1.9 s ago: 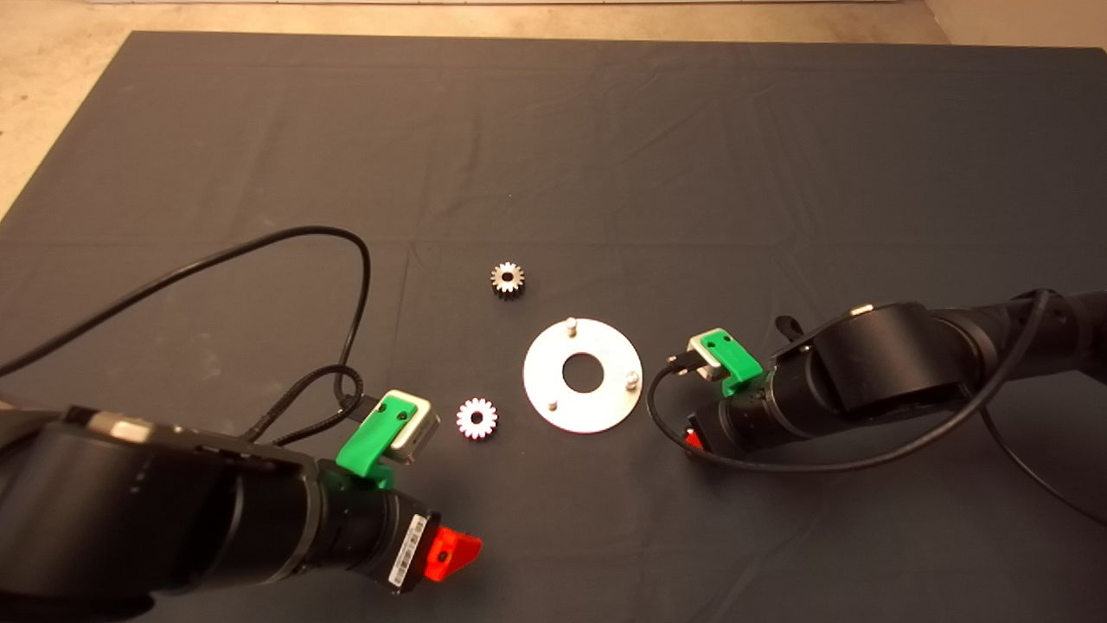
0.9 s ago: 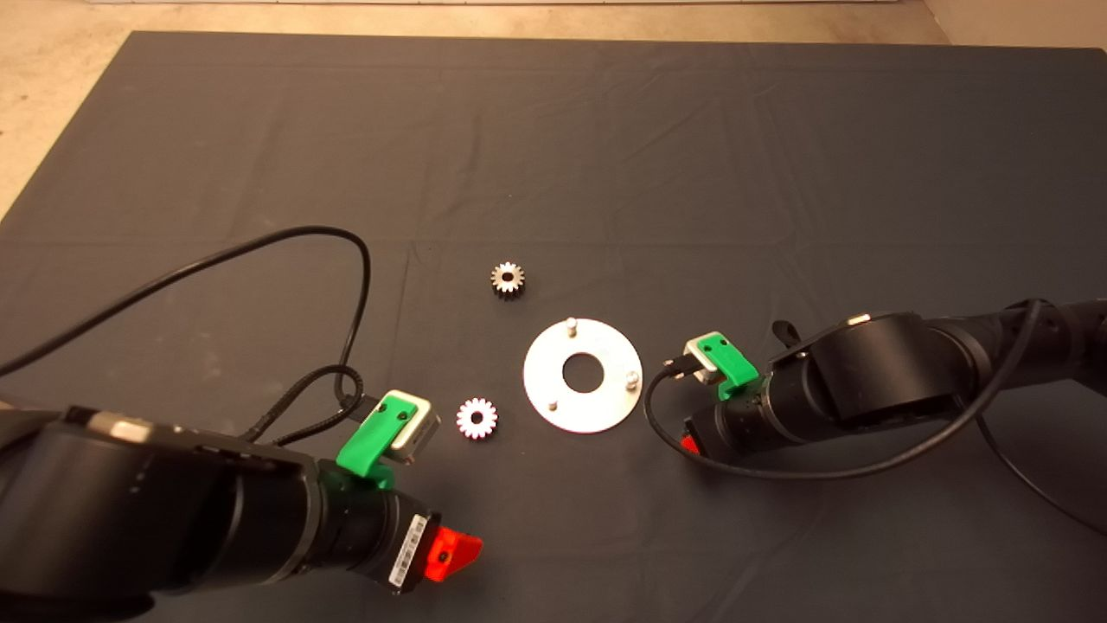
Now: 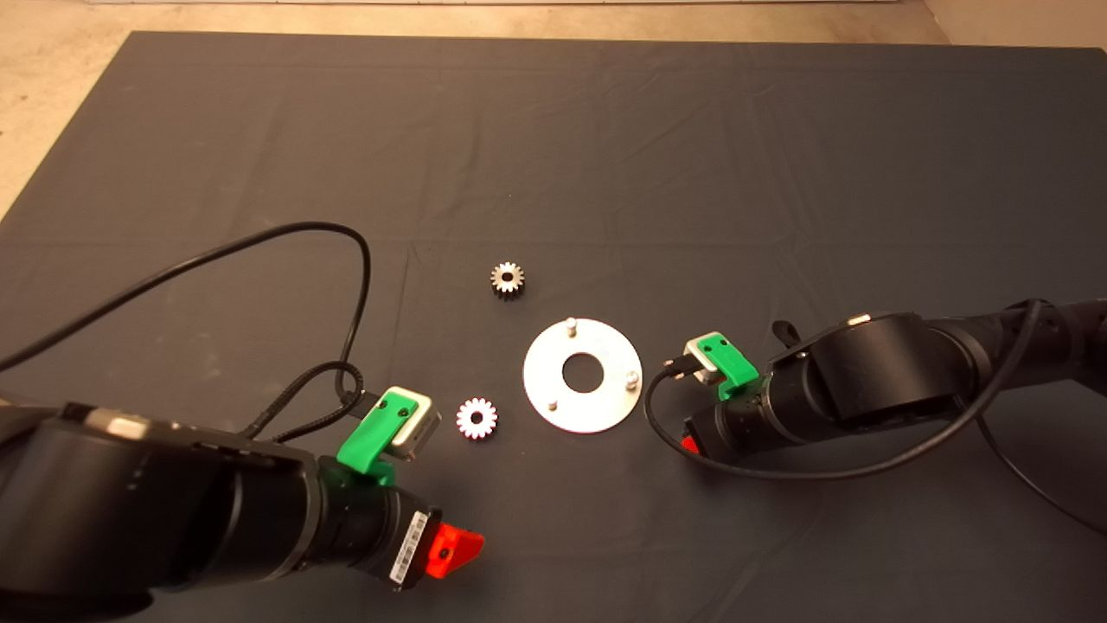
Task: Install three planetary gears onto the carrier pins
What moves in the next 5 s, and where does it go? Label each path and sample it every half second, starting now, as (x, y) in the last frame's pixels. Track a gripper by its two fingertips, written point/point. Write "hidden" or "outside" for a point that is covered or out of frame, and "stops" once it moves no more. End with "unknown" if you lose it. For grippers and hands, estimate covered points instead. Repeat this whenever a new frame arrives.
small metal gear: (701, 436) (701, 436) (702, 416) (703, 395) (702, 376) (687, 375) (660, 379) (649, 378) (640, 377) (635, 376) (631, 375)
robot's right gripper: (690, 445)/(716, 434) (692, 445)/(716, 435) (694, 440)/(718, 430) (696, 402)/(720, 393) (697, 381)/(722, 371) (674, 384)/(698, 373) (652, 388)/(676, 376) (641, 385)/(665, 374) (631, 381)/(656, 370) stops

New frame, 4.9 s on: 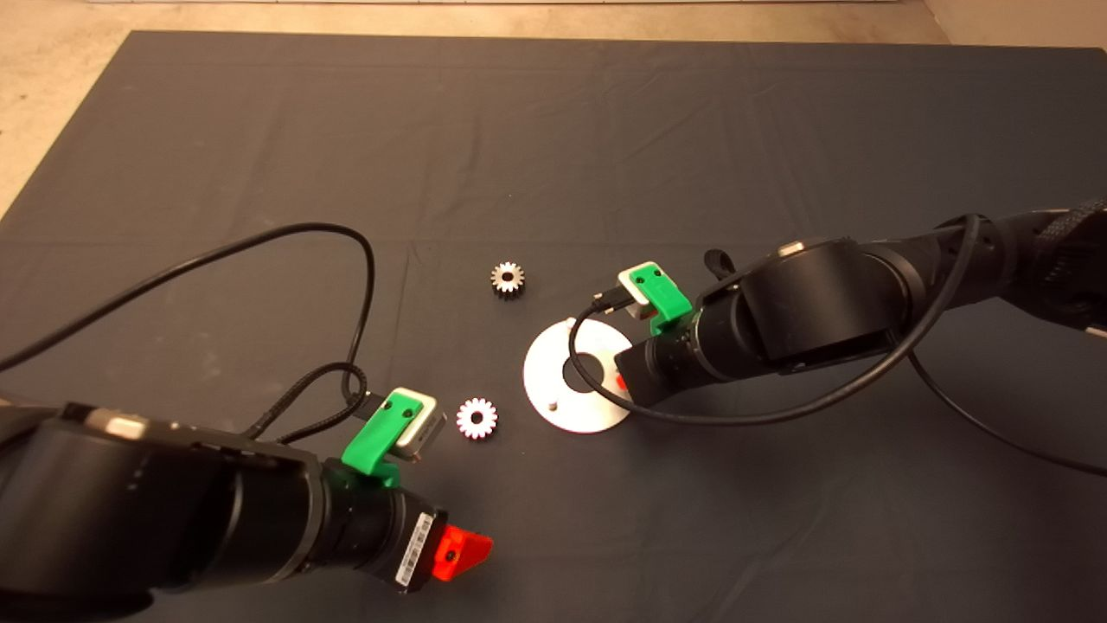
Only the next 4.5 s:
small metal gear: (631, 376) (631, 372) (630, 369) (626, 375) (626, 383) (626, 382) (623, 374) (623, 369) (626, 359) (630, 351)

